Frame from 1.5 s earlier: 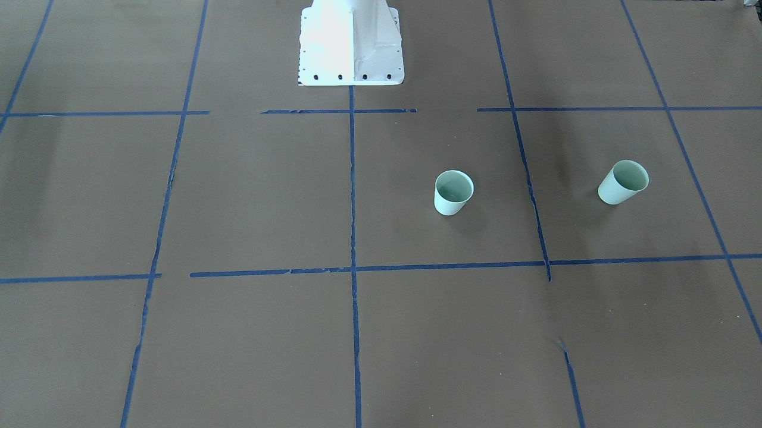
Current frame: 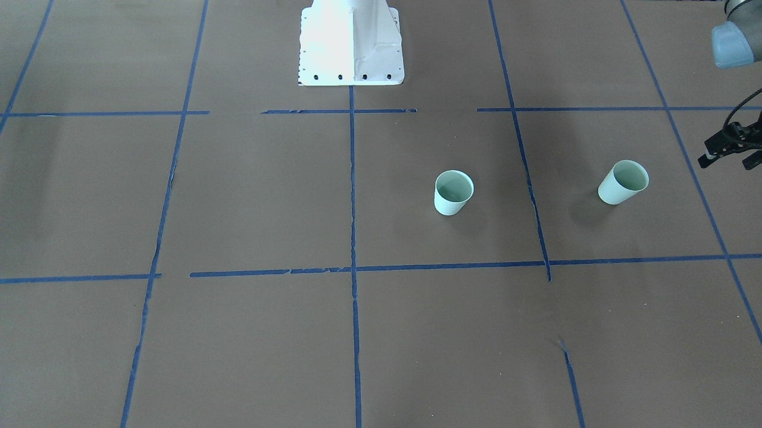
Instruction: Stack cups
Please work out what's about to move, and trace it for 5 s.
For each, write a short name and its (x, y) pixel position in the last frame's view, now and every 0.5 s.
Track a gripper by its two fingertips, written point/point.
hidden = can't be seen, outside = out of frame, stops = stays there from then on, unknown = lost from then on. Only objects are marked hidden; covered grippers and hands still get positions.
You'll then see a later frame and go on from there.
mint green cup: (623, 182) (623, 182) (623, 182) (623, 182) (622, 182) (623, 168) (622, 155) (572, 155) (522, 155) (486, 159) (473, 170)
robot's left gripper: (744, 167)/(703, 165) (693, 169)/(656, 168) (666, 175)/(631, 175) (654, 180)/(619, 179) (637, 185)/(623, 184) (629, 176)/(628, 176) (642, 157)/(641, 157) (623, 154)/(622, 154) (533, 148)/(532, 148) (498, 160)/(496, 160) (485, 170)/(484, 170)

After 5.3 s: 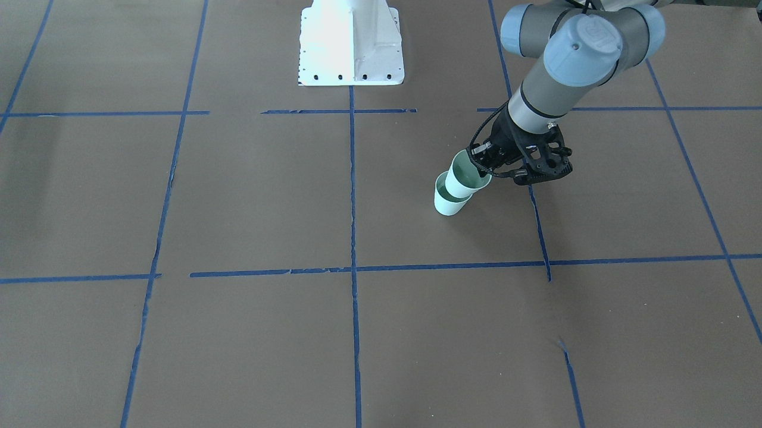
mint green cup: (467, 175) (463, 177) (455, 186) stops
robot's left gripper: (482, 172)/(481, 172) (478, 175)/(477, 175) (487, 173)/(467, 176) (531, 180)/(488, 184) (655, 191)/(604, 192) outside/(747, 182) outside outside outside stops

